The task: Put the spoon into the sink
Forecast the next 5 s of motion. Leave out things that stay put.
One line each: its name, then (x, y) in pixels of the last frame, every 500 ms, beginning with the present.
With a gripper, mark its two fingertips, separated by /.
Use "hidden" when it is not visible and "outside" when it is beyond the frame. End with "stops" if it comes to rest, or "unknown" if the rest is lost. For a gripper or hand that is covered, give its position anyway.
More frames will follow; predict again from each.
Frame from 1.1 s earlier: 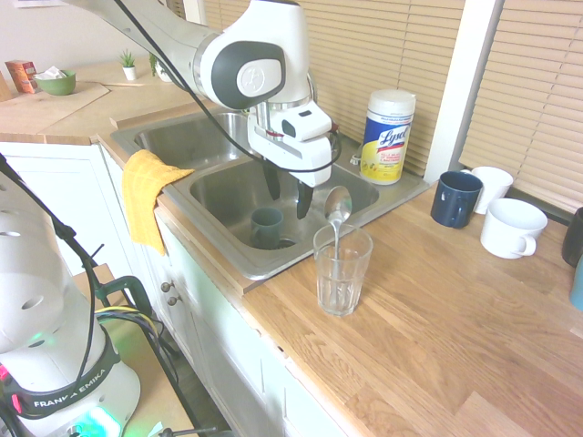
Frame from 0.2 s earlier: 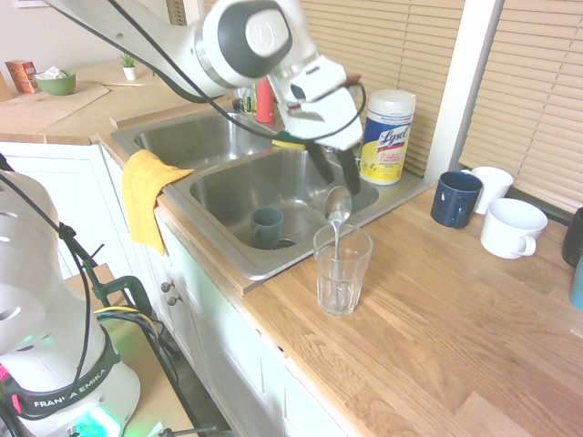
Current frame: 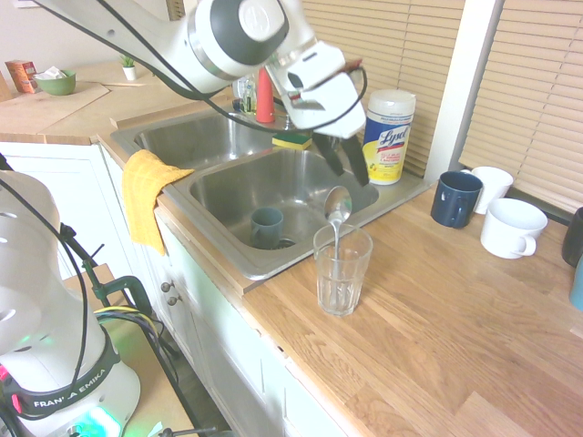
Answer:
metal spoon: (337, 239) (337, 239) (337, 239) (337, 239) (337, 239) (337, 239) (343, 239) (351, 231) (358, 220) (345, 180) (325, 107)
robot gripper: (340, 174)/(364, 185) (330, 169)/(350, 178) (321, 166)/(337, 176) (321, 183)/(336, 197) (326, 197)/(344, 213) (330, 202)/(347, 220) (339, 210)/(346, 218) (348, 204)/(351, 208) (356, 192)/(359, 196) (338, 146)/(341, 149) (316, 82)/(319, 84)

